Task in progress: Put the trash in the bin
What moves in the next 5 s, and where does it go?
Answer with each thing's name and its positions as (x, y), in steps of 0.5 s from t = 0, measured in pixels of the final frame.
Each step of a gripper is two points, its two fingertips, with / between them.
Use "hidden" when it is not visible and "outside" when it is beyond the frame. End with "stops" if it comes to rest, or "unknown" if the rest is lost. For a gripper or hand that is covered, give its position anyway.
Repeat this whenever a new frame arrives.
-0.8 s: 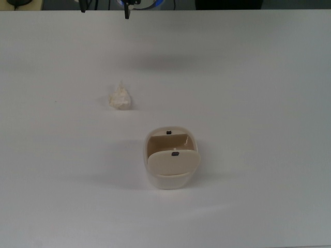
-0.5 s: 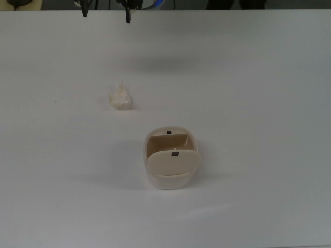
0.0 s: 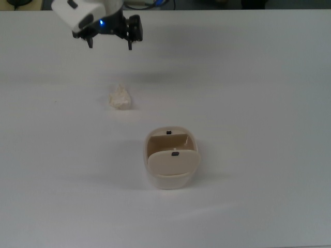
crumpled white tissue: (121, 98) (121, 98) (121, 98) hidden (130, 102) (139, 102) (155, 123) hidden hidden hidden hidden
black two-finger robot gripper: (91, 48)/(130, 50) (98, 81)/(133, 83) (109, 100)/(141, 102) (116, 105)/(132, 106) (123, 106)/(130, 106) (135, 107)/(138, 107) (151, 127)/(155, 127) (156, 142)/(170, 140) (138, 112)/(171, 109) (112, 56)/(156, 55) outside

